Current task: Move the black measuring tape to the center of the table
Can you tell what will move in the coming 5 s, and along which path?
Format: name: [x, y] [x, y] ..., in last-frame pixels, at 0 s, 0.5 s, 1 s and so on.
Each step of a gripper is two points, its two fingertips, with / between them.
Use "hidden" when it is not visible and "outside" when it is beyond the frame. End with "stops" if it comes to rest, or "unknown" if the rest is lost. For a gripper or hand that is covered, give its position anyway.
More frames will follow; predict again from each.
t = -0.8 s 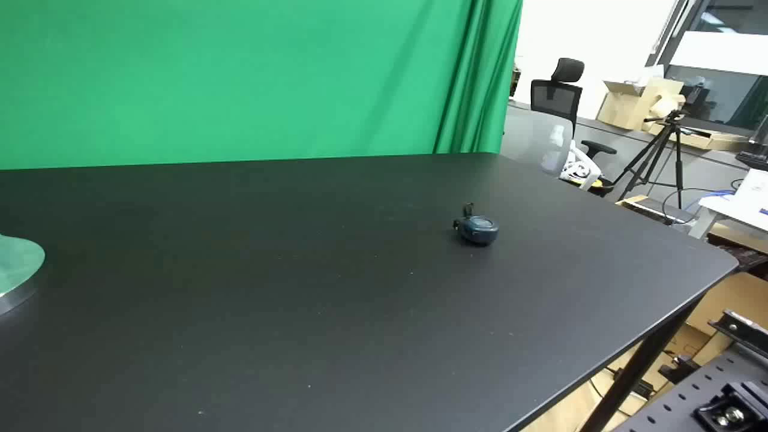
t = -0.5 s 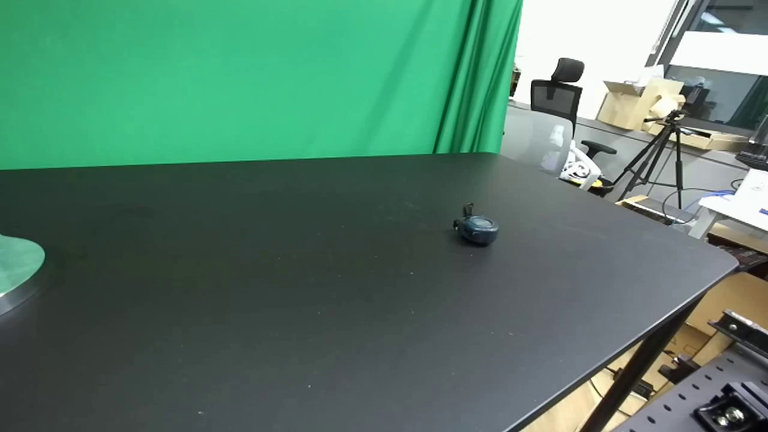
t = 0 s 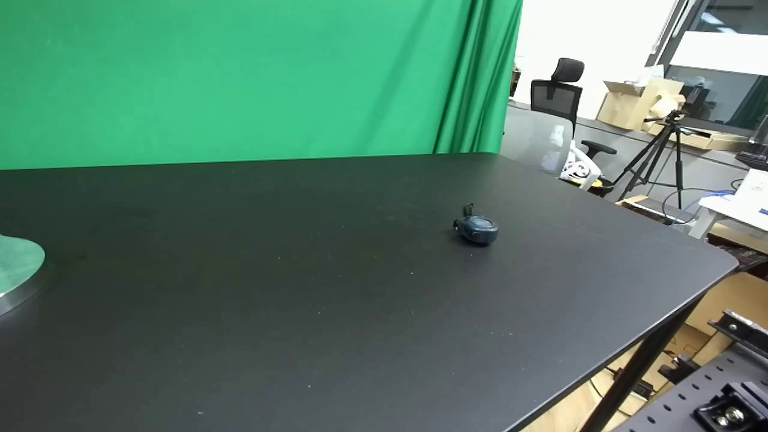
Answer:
black two-finger gripper: outside outside outside [520, 97]/[560, 99] [513, 107]/[561, 109] [505, 139]/[548, 141] [496, 179]/[533, 177] [476, 207]/[514, 201] [458, 221]/[496, 217] [458, 228]/[493, 223] [452, 231]/[486, 224]

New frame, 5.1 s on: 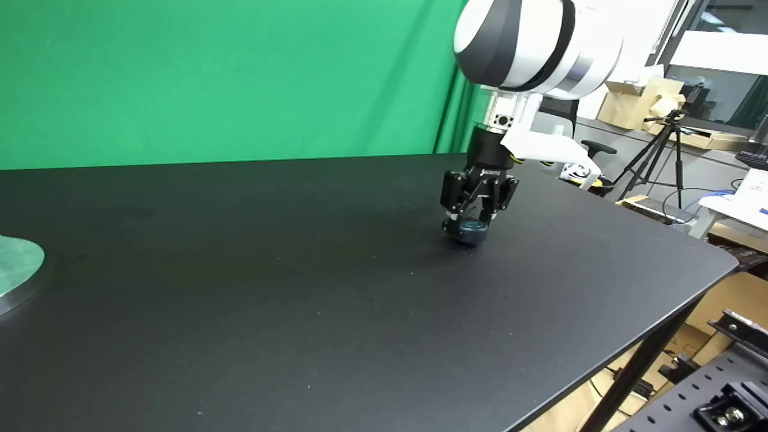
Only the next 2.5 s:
black measuring tape: [467, 228] [418, 223] [383, 223] [367, 233] [361, 234] [356, 235]
black two-finger gripper: [450, 232]/[484, 224] [403, 230]/[433, 219] [368, 232]/[400, 218] [349, 240]/[383, 225] [325, 236]/[365, 221] [306, 233]/[352, 217]

